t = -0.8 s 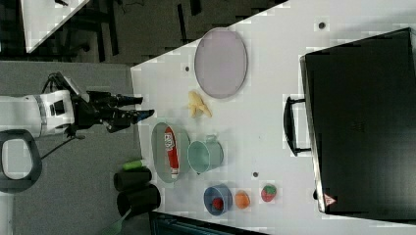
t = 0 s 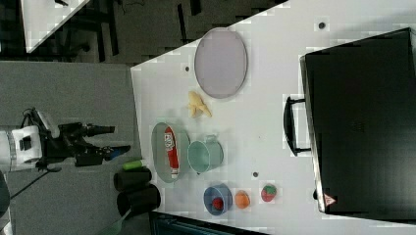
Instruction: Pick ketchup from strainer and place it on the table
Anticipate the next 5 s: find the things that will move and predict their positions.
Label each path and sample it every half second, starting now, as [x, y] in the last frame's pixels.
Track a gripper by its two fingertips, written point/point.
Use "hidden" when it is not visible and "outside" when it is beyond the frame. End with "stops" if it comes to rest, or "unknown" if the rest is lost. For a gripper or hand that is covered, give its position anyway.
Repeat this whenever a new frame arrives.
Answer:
red ketchup bottle: [171, 151] [171, 151] [171, 151] [171, 151] [172, 151] [172, 152] [172, 153] [156, 153] [131, 153] [161, 135] [201, 113]
black robot gripper: [114, 129]/[130, 147] [126, 143]/[135, 154] [137, 156]/[141, 161] [160, 162]/[164, 163] [166, 157]/[170, 158] [171, 152]/[175, 153] [173, 149]/[177, 150] [159, 150]/[162, 151] [135, 150]/[138, 152] [167, 133]/[170, 134] [209, 113]/[213, 114]

